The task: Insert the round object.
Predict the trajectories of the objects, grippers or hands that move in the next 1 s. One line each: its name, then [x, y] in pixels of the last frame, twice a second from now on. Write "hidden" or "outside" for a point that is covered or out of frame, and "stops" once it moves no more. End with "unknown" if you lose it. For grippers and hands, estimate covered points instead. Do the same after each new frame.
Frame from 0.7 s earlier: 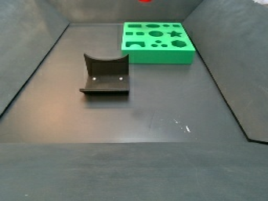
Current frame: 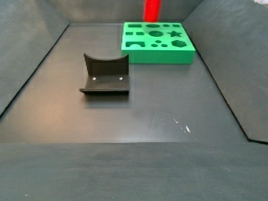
red cylinder: [152, 10] [156, 15] [160, 18]

